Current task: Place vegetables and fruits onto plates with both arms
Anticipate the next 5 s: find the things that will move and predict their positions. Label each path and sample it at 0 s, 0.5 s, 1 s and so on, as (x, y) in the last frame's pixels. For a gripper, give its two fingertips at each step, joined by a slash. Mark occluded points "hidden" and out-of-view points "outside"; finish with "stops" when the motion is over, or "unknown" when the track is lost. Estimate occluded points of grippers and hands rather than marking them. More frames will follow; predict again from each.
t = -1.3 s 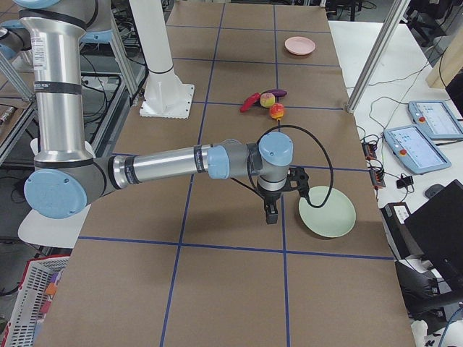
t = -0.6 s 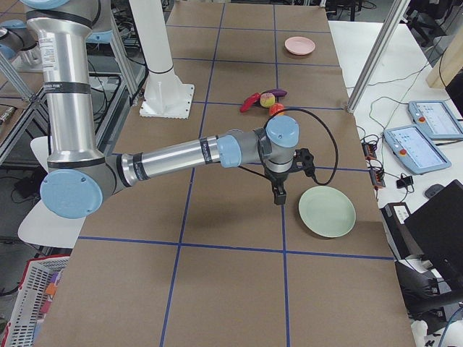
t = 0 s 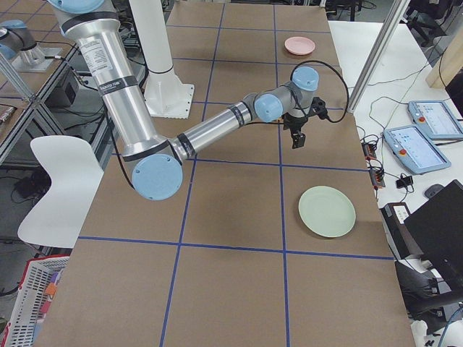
red pomegranate: hidden hidden hidden (277, 111) (288, 116) (300, 120) (312, 125) (318, 166) (324, 206) (323, 214) (322, 216)
robot's right gripper: (286, 130)/(294, 147) (287, 109)/(293, 122) (288, 99)/(292, 110) (281, 102)/(285, 112) (275, 108)/(279, 116) (283, 107)/(287, 116) (309, 121)/(317, 132) (320, 173)/(330, 188) (325, 204)/(329, 222) (326, 203)/(328, 222) (330, 171)/(333, 189)

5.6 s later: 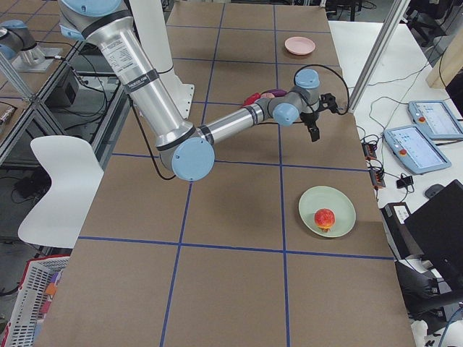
yellow-pink peach: (268, 100) (268, 100) (268, 100) (268, 100) (273, 102) (290, 108) (308, 114) (323, 143) (333, 181) (326, 206) (326, 206)
robot's right gripper: (308, 125)/(315, 141) (287, 97)/(290, 108) (277, 89)/(279, 98) (273, 91)/(274, 100) (268, 95)/(270, 103) (271, 96)/(271, 103) (301, 101)/(303, 111) (329, 140)/(335, 151) (331, 186)/(337, 200) (329, 194)/(335, 214) (334, 180)/(340, 201)

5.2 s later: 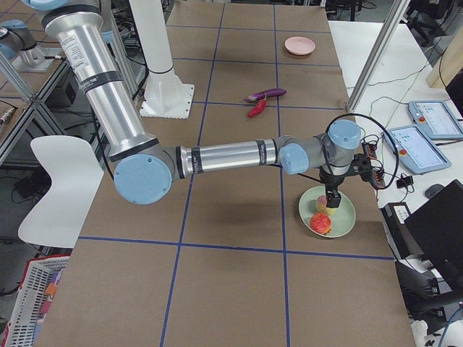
purple eggplant: (266, 95) (266, 95) (266, 95) (266, 95) (266, 95) (268, 92) (280, 75) (292, 58) (302, 43) stops
robot's left gripper: outside outside/(270, 3) (270, 30)/(268, 35) (263, 66)/(264, 75) (264, 85)/(267, 94) (264, 92)/(268, 99) (267, 94)/(269, 97) (288, 71)/(288, 74) (303, 43)/(303, 47) (303, 41)/(302, 45) (305, 40)/(301, 49)
robot's right gripper: (324, 183)/(329, 205) (295, 196)/(299, 220) (275, 199)/(277, 223) stops

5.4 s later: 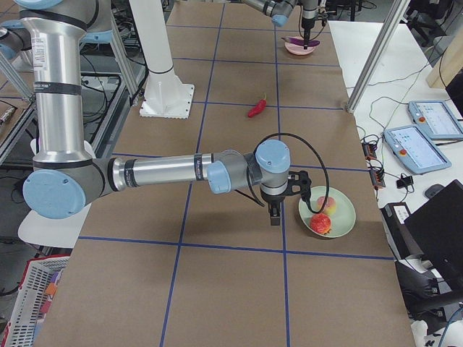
red chili pepper: (257, 108) (257, 108) (257, 108) (258, 107) (260, 104) (263, 100) (273, 85) (294, 52) (303, 39) (300, 43) (298, 46)
robot's left gripper: (303, 44)/(302, 53) (282, 70)/(287, 77) (255, 92)/(264, 100) (249, 99)/(260, 106) (253, 104)/(264, 111) (259, 106)/(263, 109) (275, 87)/(277, 90) (301, 52)/(301, 55) (305, 38)/(304, 41) (303, 36)/(300, 43) (304, 32)/(301, 41)

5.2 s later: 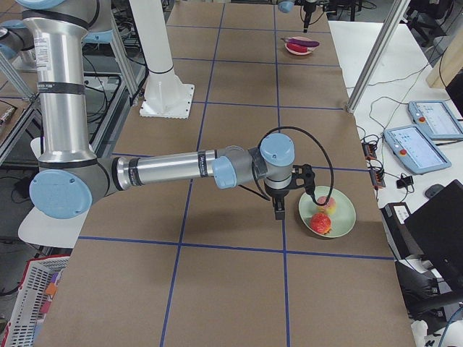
robot's left gripper: (304, 26)/(302, 34) (293, 4)/(290, 11) outside/(270, 2) outside/(259, 1) outside/(258, 1) outside stops

